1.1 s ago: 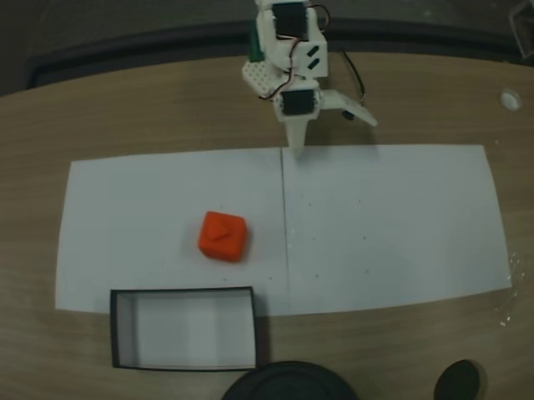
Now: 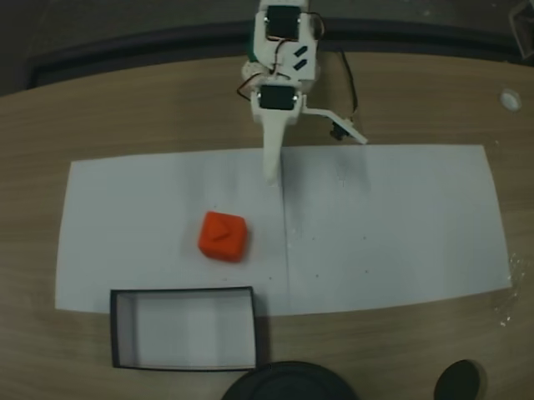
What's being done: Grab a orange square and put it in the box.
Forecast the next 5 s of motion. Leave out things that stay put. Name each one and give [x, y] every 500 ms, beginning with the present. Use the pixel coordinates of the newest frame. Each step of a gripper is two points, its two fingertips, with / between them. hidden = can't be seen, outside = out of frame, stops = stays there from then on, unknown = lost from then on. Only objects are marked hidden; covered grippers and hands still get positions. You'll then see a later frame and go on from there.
orange cube: [223, 237] [223, 237] [223, 237] [223, 237] [224, 232] [218, 249] [205, 288] [189, 305] [173, 321] [169, 323] [167, 322]
gripper: [271, 180]/[273, 182] [238, 154]/[247, 157] [233, 219]/[247, 185] [215, 239]/[233, 200] [221, 254]/[226, 239] [187, 271]/[194, 256] [207, 349]/[212, 333] [190, 361]/[197, 342] [170, 315]/[186, 288] outside outside

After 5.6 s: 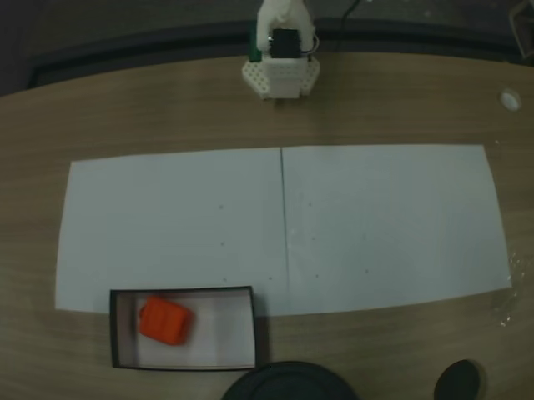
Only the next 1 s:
gripper: outside [287, 28]/[287, 28] [297, 162]/[297, 162]

